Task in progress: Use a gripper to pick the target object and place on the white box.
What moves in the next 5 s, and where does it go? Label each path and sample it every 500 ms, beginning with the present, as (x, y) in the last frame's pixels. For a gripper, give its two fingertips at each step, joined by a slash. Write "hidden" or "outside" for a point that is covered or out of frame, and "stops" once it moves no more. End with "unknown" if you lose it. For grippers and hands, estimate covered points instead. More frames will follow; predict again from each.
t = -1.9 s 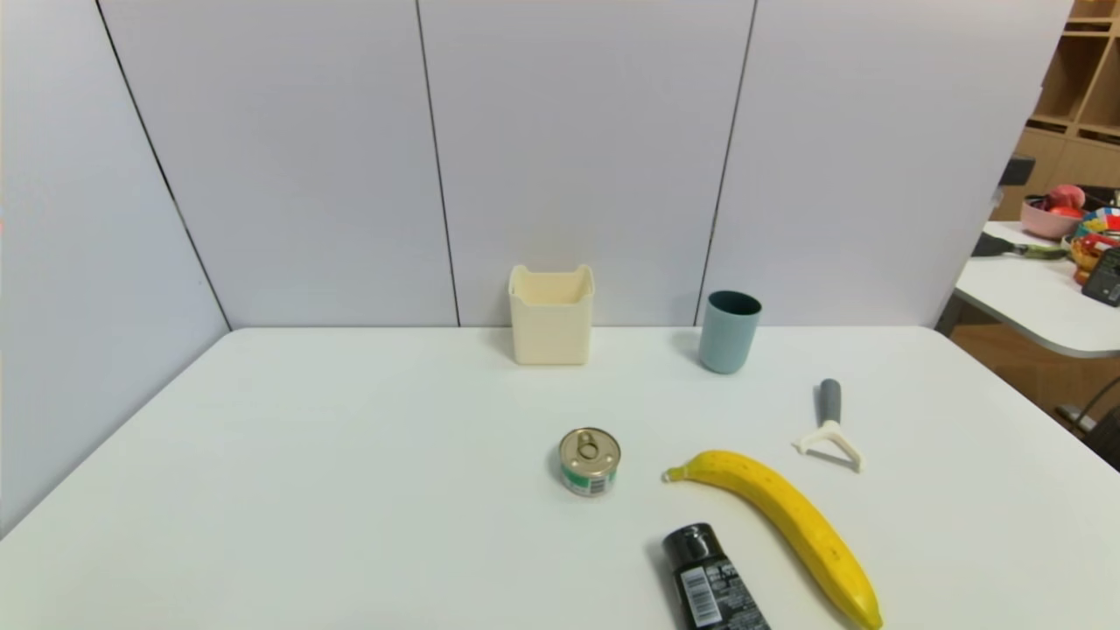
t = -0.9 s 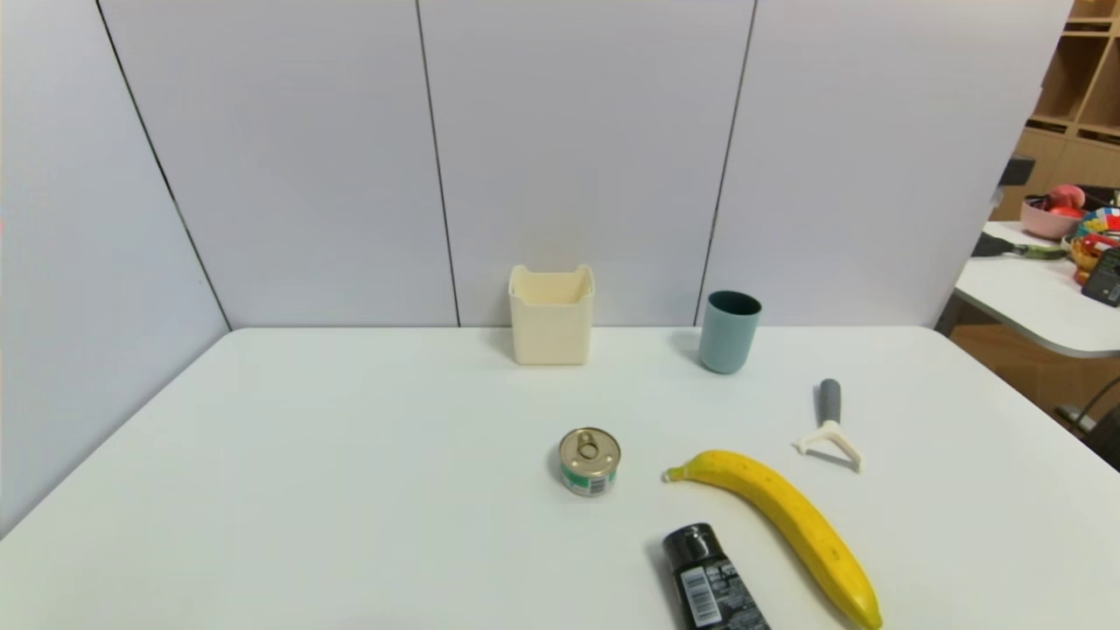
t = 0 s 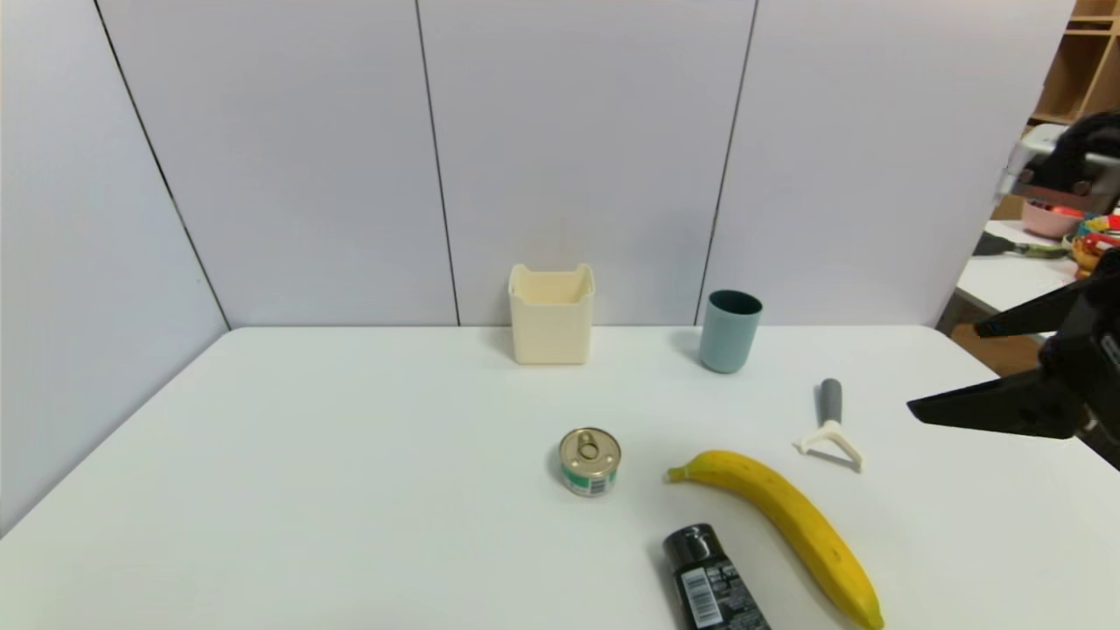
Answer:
yellow banana: (791, 520) (791, 520) (791, 520) (791, 520) (791, 520) (790, 520) (790, 521) (790, 523) (790, 498) (760, 369) (682, 237)
robot's right gripper: (912, 404)/(975, 329) (886, 496)/(935, 424) (832, 515)/(882, 453) (790, 536)/(839, 477) (765, 544)/(814, 489) (754, 546)/(803, 495) (756, 543)/(796, 501) (767, 532)/(779, 519) (767, 505)/(779, 492) (742, 364)/(757, 353) (673, 241)/(690, 233)

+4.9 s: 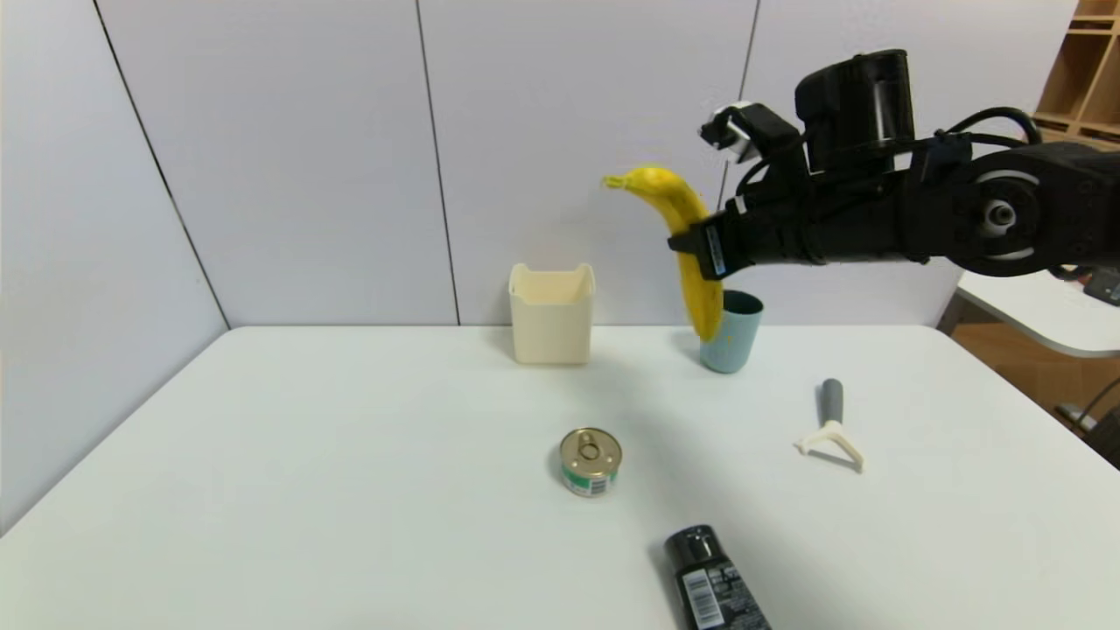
yellow banana: (684, 238) (667, 223) (620, 147) (565, 161) (564, 183) (564, 206) (569, 266) (565, 290) stops
robot's right gripper: (677, 243)/(693, 235) (659, 230)/(675, 223) (613, 145)/(631, 139) (557, 171)/(572, 166) (556, 204)/(570, 199) (559, 213)/(573, 208) (556, 218)/(581, 208) (537, 222)/(582, 204) (533, 175)/(590, 151) (602, 67)/(674, 27) (790, 81)/(870, 39)

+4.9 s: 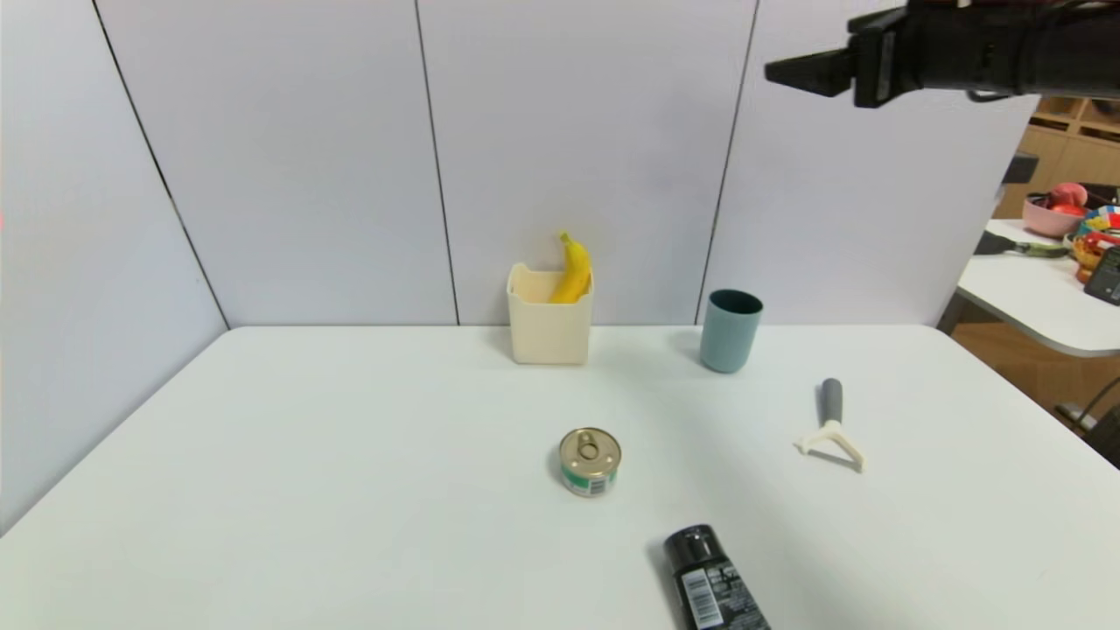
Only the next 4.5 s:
robot's right gripper: (764, 68)/(843, 26) (951, 196)/(1044, 149) outside outside outside outside outside stops

